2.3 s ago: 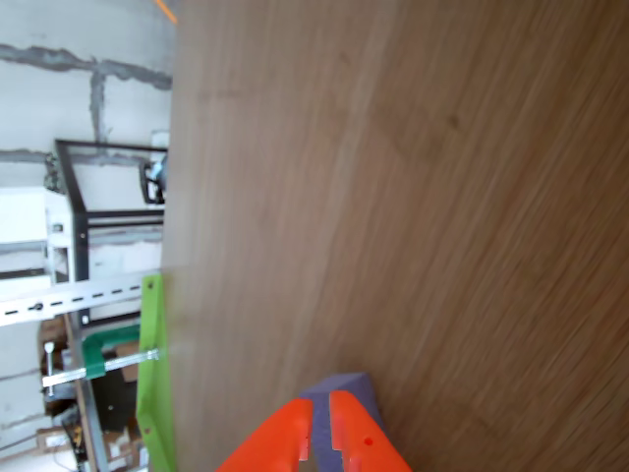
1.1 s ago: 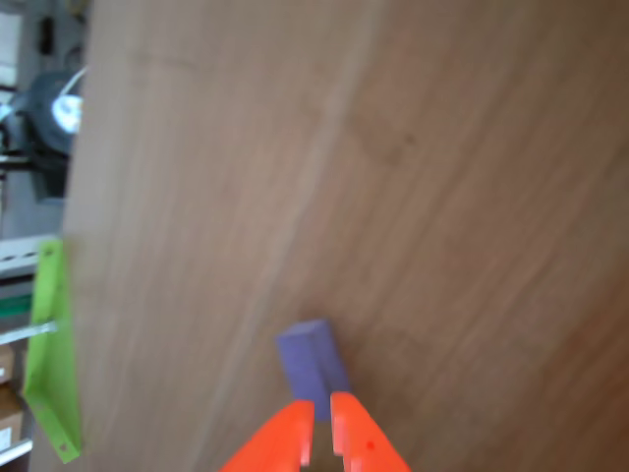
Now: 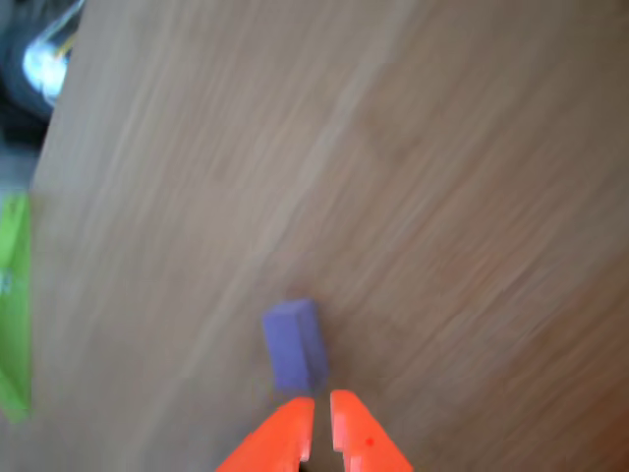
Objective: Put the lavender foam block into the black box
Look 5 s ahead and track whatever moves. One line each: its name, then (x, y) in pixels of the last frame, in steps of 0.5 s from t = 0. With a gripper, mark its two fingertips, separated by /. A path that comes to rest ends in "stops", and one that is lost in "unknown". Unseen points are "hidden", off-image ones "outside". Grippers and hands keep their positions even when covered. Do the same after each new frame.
lavender foam block: (295, 345) (325, 284) (349, 239) (346, 258) (342, 277) (332, 289) (296, 275) (279, 297) (266, 329) (288, 348) (302, 346)
orange gripper: (308, 398)/(338, 390) (308, 398)/(338, 390) (299, 398)/(338, 390) (255, 396)/(337, 389) (210, 393)/(337, 388) (162, 394)/(336, 388) (95, 405)/(338, 390) (76, 409)/(338, 392) (69, 411)/(337, 394) stops

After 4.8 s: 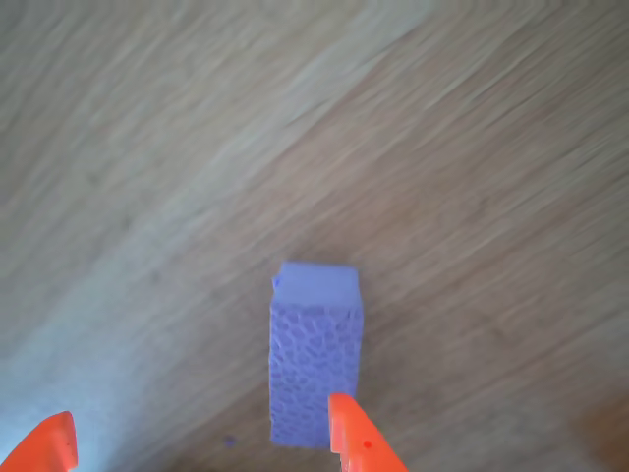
lavender foam block: (316, 354) (283, 333) (250, 313) (267, 361) (266, 410) (276, 434) (284, 439) (284, 439) (284, 438) (283, 438) (295, 421)
orange gripper: (68, 412)/(336, 393) (74, 411)/(337, 392) (79, 410)/(339, 392) (83, 407)/(337, 390) (102, 402)/(337, 388) (182, 395)/(339, 386) (229, 394)/(340, 386) (229, 393)/(340, 385) (229, 391)/(340, 383) (228, 393)/(339, 385) (210, 394)/(338, 386)

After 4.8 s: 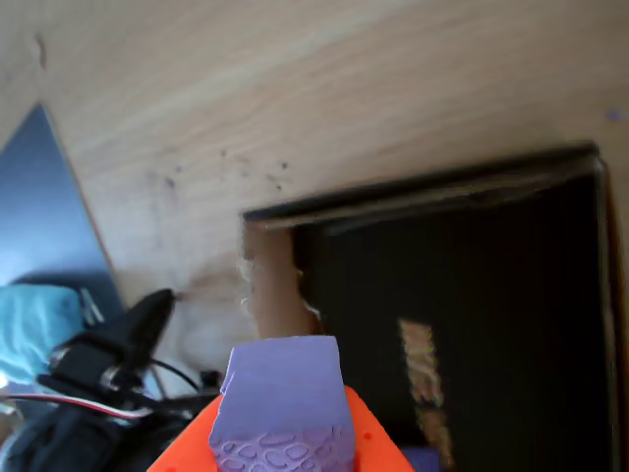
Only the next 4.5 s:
lavender foam block: (283, 439) (312, 394) (340, 350) hidden hidden hidden hidden hidden hidden hidden
orange gripper: (228, 393)/(339, 385) (184, 395)/(337, 386) (140, 396)/(335, 387) (172, 397)/(335, 388) (256, 397)/(336, 389) (305, 397)/(336, 389) (301, 396)/(337, 388) (298, 395)/(337, 388) (301, 395)/(337, 388) (306, 396)/(337, 388)

